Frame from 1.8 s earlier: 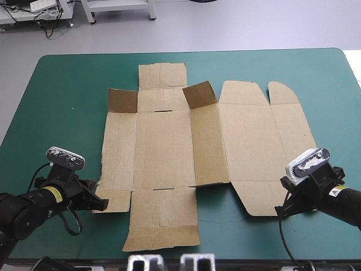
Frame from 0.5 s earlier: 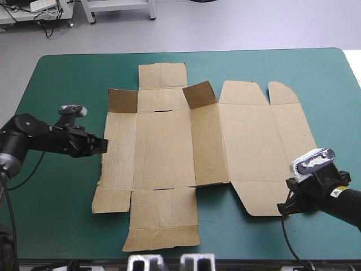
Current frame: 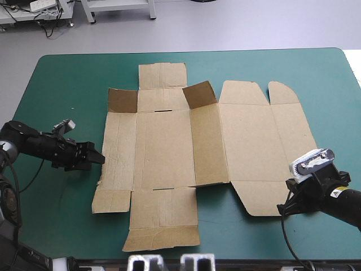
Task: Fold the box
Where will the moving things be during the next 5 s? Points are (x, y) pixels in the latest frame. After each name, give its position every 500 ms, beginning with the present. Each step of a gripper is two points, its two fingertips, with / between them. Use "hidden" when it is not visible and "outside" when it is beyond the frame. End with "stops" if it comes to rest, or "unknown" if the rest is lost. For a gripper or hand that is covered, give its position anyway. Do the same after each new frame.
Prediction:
brown cardboard box: (199, 154) (199, 154) (200, 153) (206, 151) (213, 148) (211, 149) (196, 156) (181, 163) (187, 159) (193, 155) (189, 156)
left gripper: (104, 160)/(91, 167) (120, 167)/(110, 176) (134, 161)/(131, 164) (133, 138)/(133, 141) (133, 116)/(134, 119) (136, 103)/(138, 106) (146, 107)/(147, 110) (156, 110)/(156, 114) (158, 105)/(159, 109) (162, 102)/(162, 106) (165, 106)/(165, 109)
right gripper: (287, 183)/(289, 181) (287, 183)/(289, 181) (286, 183)/(289, 181) (284, 178)/(287, 176) (282, 174)/(284, 172) (281, 163)/(284, 161) (282, 143)/(285, 141) (284, 123)/(286, 121) (280, 94)/(282, 91) (276, 67)/(278, 64) (270, 69)/(271, 66)

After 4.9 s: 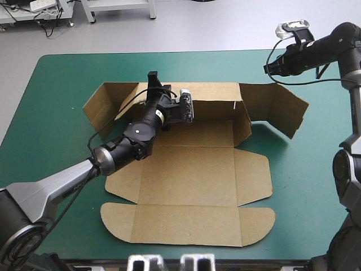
brown cardboard box: (190, 156) (189, 156) (185, 156) (182, 158) (180, 159) (180, 159) (180, 159) (179, 159) (179, 159) (182, 160) (202, 158)
left gripper: (165, 106)/(165, 110) (164, 106)/(164, 109) (160, 104)/(160, 107) (159, 103)/(159, 107) (159, 103)/(160, 107) (159, 103)/(159, 107) (159, 103)/(159, 107) (159, 104)/(159, 107) (161, 104)/(162, 111) (165, 104)/(168, 119) (175, 105)/(183, 135)
right gripper: (270, 68)/(272, 65) (266, 76)/(268, 73) (258, 88)/(259, 85) (250, 96)/(252, 94) (247, 117)/(248, 114) (243, 125)/(243, 121) (235, 130)/(240, 122) (225, 133)/(238, 117) (224, 127)/(238, 112) (226, 117)/(239, 107) (237, 112)/(244, 106)

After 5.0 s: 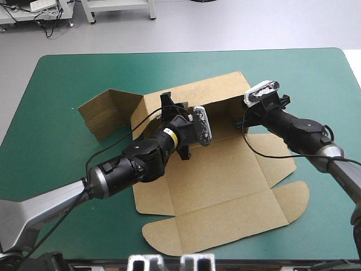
brown cardboard box: (202, 158) (207, 160) (217, 168) (231, 179) (230, 171) (225, 162) (223, 157) (224, 156) (233, 138) (237, 104) (228, 102)
left gripper: (180, 106)/(188, 138) (123, 96)/(137, 113) (88, 96)/(100, 104) (68, 102)/(72, 105) (72, 103)/(74, 106) (74, 104)/(76, 106) (75, 106)/(77, 108) (76, 108)/(79, 110) (74, 102)/(76, 105) (76, 96)/(78, 98) (114, 98)/(115, 101)
right gripper: (237, 112)/(244, 106) (240, 112)/(245, 108) (252, 113)/(257, 111) (270, 115)/(274, 113) (265, 99)/(270, 98) (253, 97)/(265, 94) (252, 104)/(262, 100) (247, 110)/(257, 106) (261, 84)/(266, 82) (287, 50)/(294, 48) (283, 43)/(290, 41)

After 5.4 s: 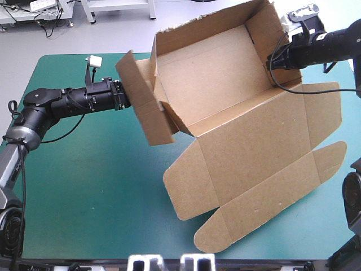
brown cardboard box: (239, 121) (238, 120) (236, 117) (226, 117) (204, 126) (212, 131) (213, 140) (206, 151) (205, 158) stops
left gripper: (151, 90)/(152, 93) (159, 88)/(159, 92) (168, 82)/(167, 86) (159, 81)/(150, 87) (138, 92)/(121, 94) (144, 96)/(133, 101) (149, 102)/(143, 103) (155, 107)/(150, 107) (161, 110)/(157, 110) (167, 108)/(147, 105) (149, 84)/(130, 79)
right gripper: (275, 59)/(280, 57) (263, 63)/(269, 61) (260, 63)/(265, 60) (244, 63)/(249, 61) (222, 66)/(227, 63) (228, 71)/(234, 69) (237, 87)/(242, 85) (238, 104)/(243, 102) (242, 117)/(247, 116) (241, 118)/(256, 113) (247, 101)/(264, 96)

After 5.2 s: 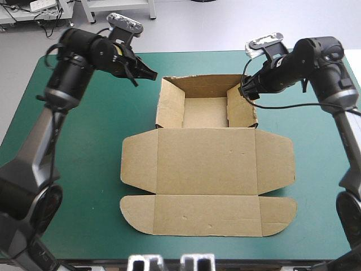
brown cardboard box: (208, 158) (208, 158) (208, 158) (208, 158) (229, 151) (263, 141) (294, 132) stops
left gripper: (141, 73)/(123, 68) (93, 145)/(80, 141) (82, 180)/(69, 178) (85, 176)/(72, 174) (86, 172)/(72, 170) (86, 168)/(72, 166) (86, 164)/(72, 163) (93, 167)/(81, 164) (92, 168)/(80, 165) (90, 172)/(78, 170) (91, 181)/(80, 179)
right gripper: (250, 94)/(268, 89) (251, 103)/(267, 97) (244, 110)/(261, 106) (242, 111)/(252, 108) (268, 107)/(276, 106) (309, 101)/(319, 102) (343, 96)/(360, 99) (343, 63)/(355, 63) (289, 92)/(301, 86) (280, 157)/(291, 150) (288, 191)/(299, 184)

